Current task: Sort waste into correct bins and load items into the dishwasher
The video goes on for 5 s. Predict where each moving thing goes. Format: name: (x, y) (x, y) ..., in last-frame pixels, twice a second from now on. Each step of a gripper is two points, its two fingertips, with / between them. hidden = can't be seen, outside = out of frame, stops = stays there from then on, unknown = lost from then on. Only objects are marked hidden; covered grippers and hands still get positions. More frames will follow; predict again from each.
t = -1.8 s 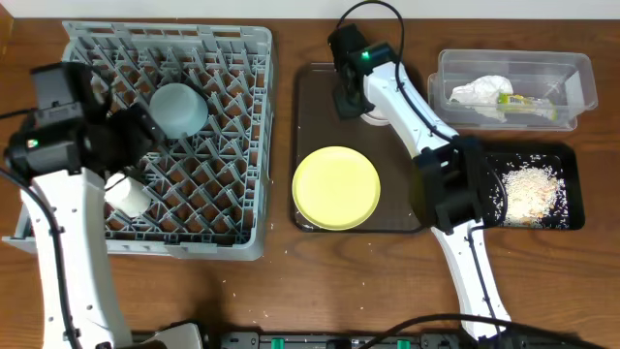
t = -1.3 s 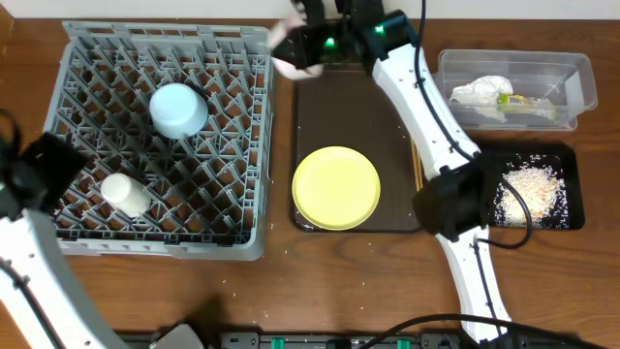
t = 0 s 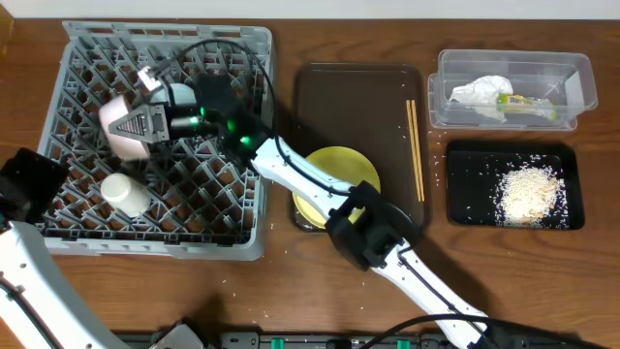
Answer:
pink bowl: (124, 128) (136, 130) (148, 131) (159, 134) stops
left gripper: (39, 155)/(66, 174) (39, 155)/(66, 174) (39, 155)/(66, 174) (39, 155)/(66, 174) (39, 155)/(66, 174) (39, 155)/(66, 174) (39, 155)/(66, 174) (50, 155)/(77, 176) (68, 153)/(98, 175) (72, 150)/(102, 171) (72, 150)/(102, 171)
right gripper: (109, 128)/(115, 130) (128, 126)/(134, 128) (147, 124)/(153, 127) (156, 109)/(168, 118) (174, 97)/(187, 108) (254, 90)/(267, 98) (368, 81)/(383, 86) (416, 83)/(435, 85) (388, 101)/(411, 99) (393, 115)/(418, 112) (396, 129)/(420, 126)

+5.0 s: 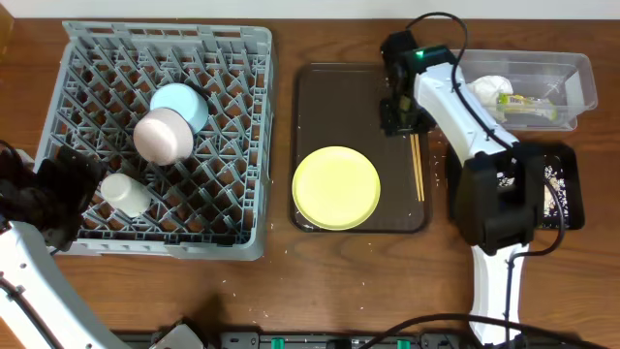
wooden chopstick: (414, 150) (414, 150) (414, 150) (414, 150) (411, 145) (397, 120) (383, 95) (312, 84) (244, 111) (246, 127) (249, 142)
right gripper: (396, 129)/(420, 126) (398, 135)/(420, 132) (402, 135)/(424, 132) (408, 133)/(426, 132) (405, 130)/(412, 129) (394, 102)/(399, 101) (382, 74)/(387, 74) (310, 73)/(315, 74) (241, 97)/(247, 98) (275, 82)/(284, 83) (309, 67)/(322, 69)

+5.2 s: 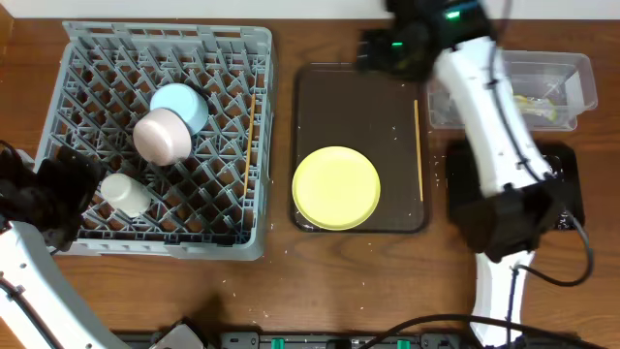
wooden chopstick: (418, 150) (418, 150) (418, 150) (405, 150) (385, 121) (296, 64) (255, 151) stops
right gripper: (358, 62)/(374, 64) (394, 115)/(421, 117) (396, 140)/(426, 139) (403, 144)/(409, 144) (382, 109)/(387, 109) (294, 66)/(298, 68) (246, 99)/(258, 103) (256, 85)/(268, 89) (297, 115)/(313, 117) (337, 145)/(358, 145) (369, 170)/(389, 168)

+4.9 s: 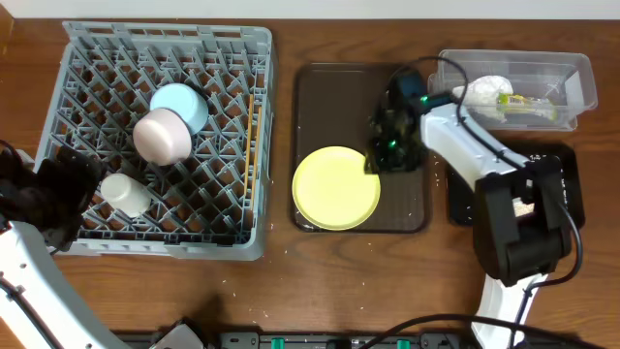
yellow plate: (336, 188) (326, 183) (294, 101) (262, 61) (244, 69) (246, 86) (250, 92) (255, 104) (275, 121) (353, 143) (358, 144)
right gripper: (370, 169)/(393, 167) (365, 174)/(371, 174) (338, 103)/(344, 104) (297, 72)/(303, 73) (267, 86)/(272, 87) (261, 103)/(268, 103) (257, 100)/(266, 99) (249, 100)/(272, 96) (248, 95)/(284, 89) (279, 65)/(310, 58) (309, 94)/(338, 87)

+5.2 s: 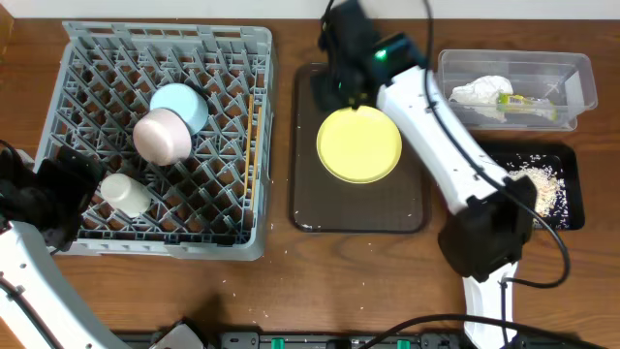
yellow plate: (358, 144) (358, 144) (359, 143) (364, 149) (301, 88) (225, 61) (210, 85) (213, 99) stops
right gripper: (322, 107)/(349, 101) (311, 169)/(336, 159) (317, 178)/(337, 167) (326, 169)/(332, 165) (269, 98)/(275, 96) (201, 51)/(207, 52) (185, 65)/(193, 68) (223, 37)/(237, 52) (353, 19)/(373, 30) (525, 47)/(546, 41) (617, 141)/(618, 137)

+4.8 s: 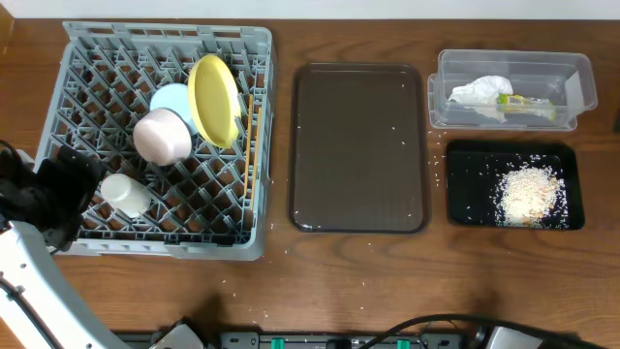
right gripper: (616, 126)/(618, 118) (617, 162)/(618, 166) (603, 192)/(618, 202) (558, 209)/(618, 215) (519, 217)/(603, 218) (502, 217)/(582, 217) (495, 209)/(571, 208) (488, 192)/(562, 192) (484, 185)/(557, 184) (484, 185)/(556, 184) (474, 192)/(541, 190)

